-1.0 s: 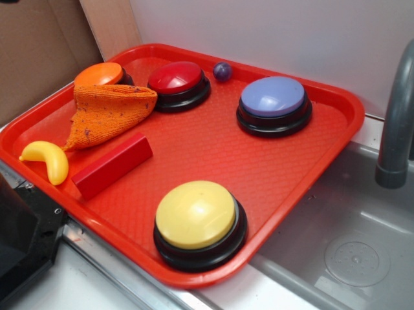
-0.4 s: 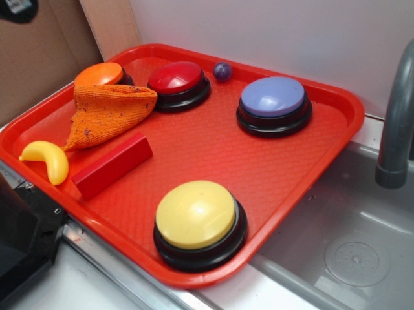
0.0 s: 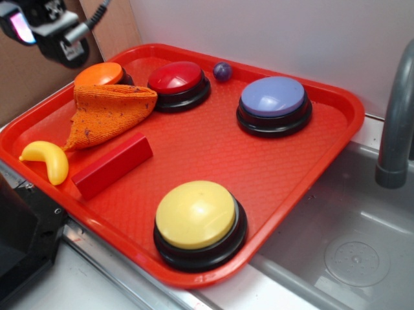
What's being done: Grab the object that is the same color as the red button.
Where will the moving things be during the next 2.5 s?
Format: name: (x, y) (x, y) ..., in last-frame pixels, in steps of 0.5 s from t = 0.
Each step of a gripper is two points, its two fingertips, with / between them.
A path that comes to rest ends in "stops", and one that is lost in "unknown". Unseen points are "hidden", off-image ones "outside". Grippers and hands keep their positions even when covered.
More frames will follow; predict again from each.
red rectangular block: (113, 166) (113, 166) (113, 166) (113, 166) (113, 153) (114, 127)
robot's right gripper: (41, 42)/(77, 57) (79, 93)/(113, 112) (91, 130)/(128, 151) (112, 158)/(147, 177) (119, 155)/(139, 164) (118, 107)/(138, 114)

